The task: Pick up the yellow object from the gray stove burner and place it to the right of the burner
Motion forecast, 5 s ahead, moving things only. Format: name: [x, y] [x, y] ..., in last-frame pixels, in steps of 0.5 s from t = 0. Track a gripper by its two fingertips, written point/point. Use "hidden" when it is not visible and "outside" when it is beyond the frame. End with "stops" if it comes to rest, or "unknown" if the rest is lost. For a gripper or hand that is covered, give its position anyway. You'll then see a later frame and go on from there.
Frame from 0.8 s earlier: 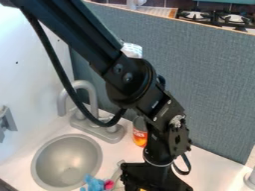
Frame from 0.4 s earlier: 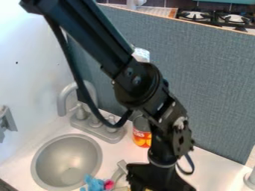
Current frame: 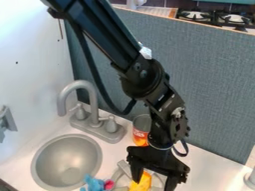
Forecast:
yellow cheese wedge: [140, 183] [140, 183] [139, 184] [137, 184] [137, 180] [189, 190] hidden hidden hidden hidden hidden
black robot gripper: [137, 183]/[168, 190] [129, 180]/[157, 190] [124, 184]/[153, 190] [126, 188]/[147, 190] [127, 182]/[146, 189] outside outside outside outside outside outside

